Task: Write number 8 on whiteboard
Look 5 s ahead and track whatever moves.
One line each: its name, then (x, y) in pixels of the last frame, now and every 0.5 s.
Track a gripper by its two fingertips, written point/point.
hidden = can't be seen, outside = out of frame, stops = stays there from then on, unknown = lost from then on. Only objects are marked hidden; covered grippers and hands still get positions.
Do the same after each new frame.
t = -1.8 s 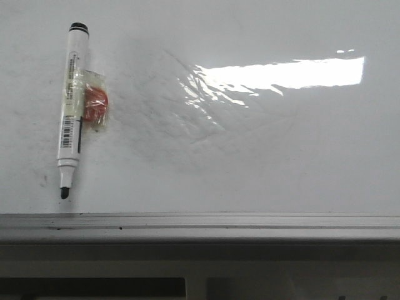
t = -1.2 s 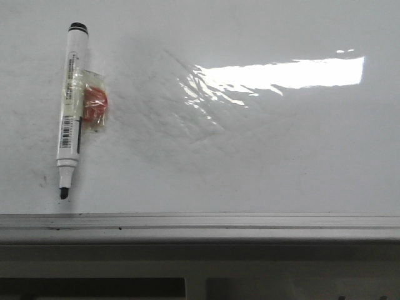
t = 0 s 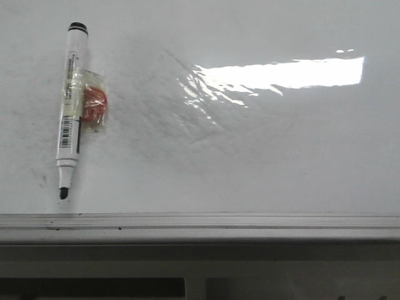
white marker with taped red magnet: (72, 110) (72, 110) (72, 110) (84, 116) (96, 121) (110, 124) (135, 115) (144, 108) (153, 80) (206, 3) (232, 13)
left gripper: outside outside outside outside outside (125, 141)/(108, 124) (152, 132)/(135, 106) (162, 128)/(144, 98) (139, 108)/(117, 74) (32, 14)/(12, 0) (33, 21)/(14, 2)
right gripper: outside outside outside outside outside outside (160, 91)/(219, 82) (161, 86)/(205, 82) (164, 75)/(195, 76) outside outside

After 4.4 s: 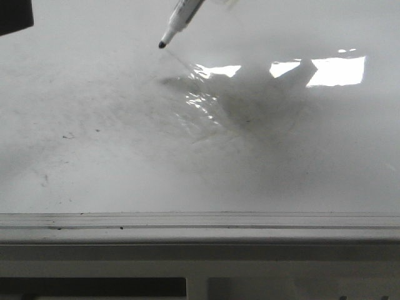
white marker with taped red magnet: (199, 0) (236, 14) (219, 9) (202, 5) (165, 30) (117, 80) (104, 87) (71, 91) (64, 98) (68, 100) (71, 100)
left gripper: (33, 14)/(12, 0) (31, 17)/(11, 0) (43, 35)/(23, 12) (56, 52)/(34, 25) (88, 93)/(65, 58) (122, 121)/(97, 83) (123, 118)/(97, 90) (90, 119)/(58, 103) (84, 125)/(50, 109) (69, 98)/(42, 101) outside
right gripper: outside outside outside outside outside (124, 43)/(165, 52) (109, 43)/(180, 54) (110, 46)/(200, 58) (114, 49)/(206, 60) outside outside

